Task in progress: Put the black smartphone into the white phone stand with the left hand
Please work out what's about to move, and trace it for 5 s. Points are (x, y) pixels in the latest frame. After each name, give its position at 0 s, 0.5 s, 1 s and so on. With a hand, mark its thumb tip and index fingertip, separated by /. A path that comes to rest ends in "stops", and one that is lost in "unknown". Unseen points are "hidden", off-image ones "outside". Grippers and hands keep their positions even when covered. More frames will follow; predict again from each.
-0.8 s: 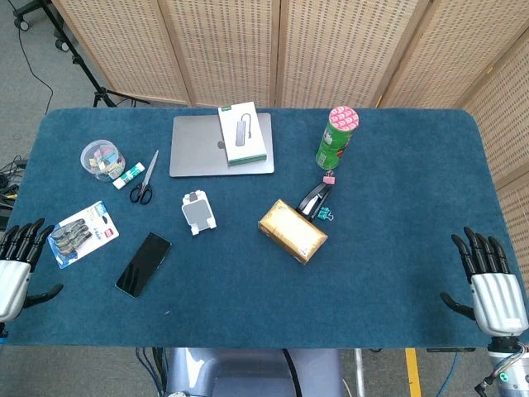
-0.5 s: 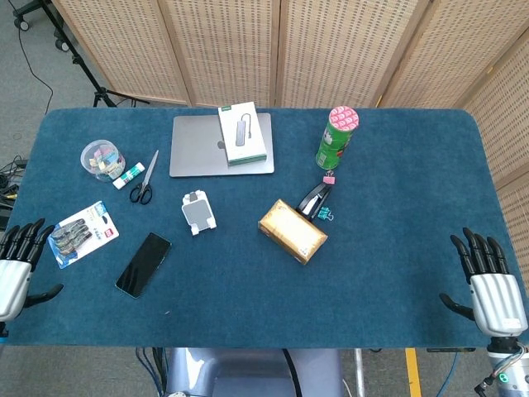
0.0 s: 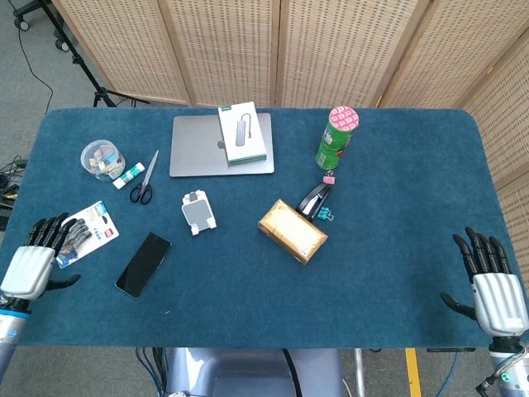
black smartphone: (144, 265) (144, 265) (144, 265) (146, 267) (169, 268) (174, 270) (173, 270) (172, 270) (170, 271) (167, 263) (166, 246)
left robot hand: (79, 276)/(76, 220) (98, 270)/(95, 217) (115, 272)/(118, 220) (128, 275)/(136, 226) (155, 284)/(172, 238) (154, 293)/(186, 249) (159, 291)/(196, 257) (162, 289)/(203, 264) (163, 292)/(207, 265) (161, 280)/(199, 260) (163, 262)/(195, 249)

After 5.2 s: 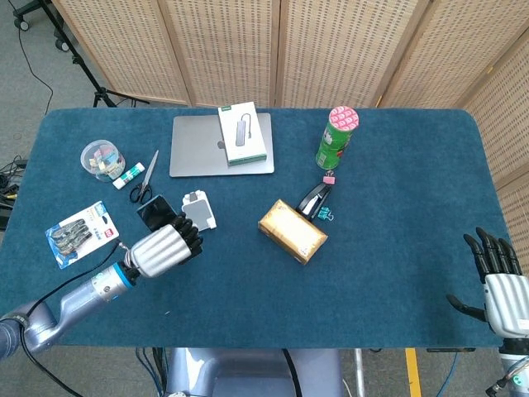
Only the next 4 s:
black smartphone: (169, 230) (190, 205) (190, 201) (190, 194) (193, 195) (196, 198) (196, 203) stops
left robot hand: (166, 246)/(198, 237) (178, 218)/(207, 196) (175, 216)/(207, 193) (176, 208)/(206, 184) (179, 208)/(209, 185) (181, 211)/(211, 188) (183, 214)/(211, 190) (176, 217)/(208, 195) (174, 217)/(197, 201)
right robot hand: (448, 296)/(465, 236) (450, 296)/(469, 235) (452, 295)/(471, 234) (454, 294)/(475, 233) (456, 294)/(478, 233) (458, 295)/(480, 232) (458, 295)/(480, 232) (456, 297)/(479, 234) (454, 298)/(475, 236)

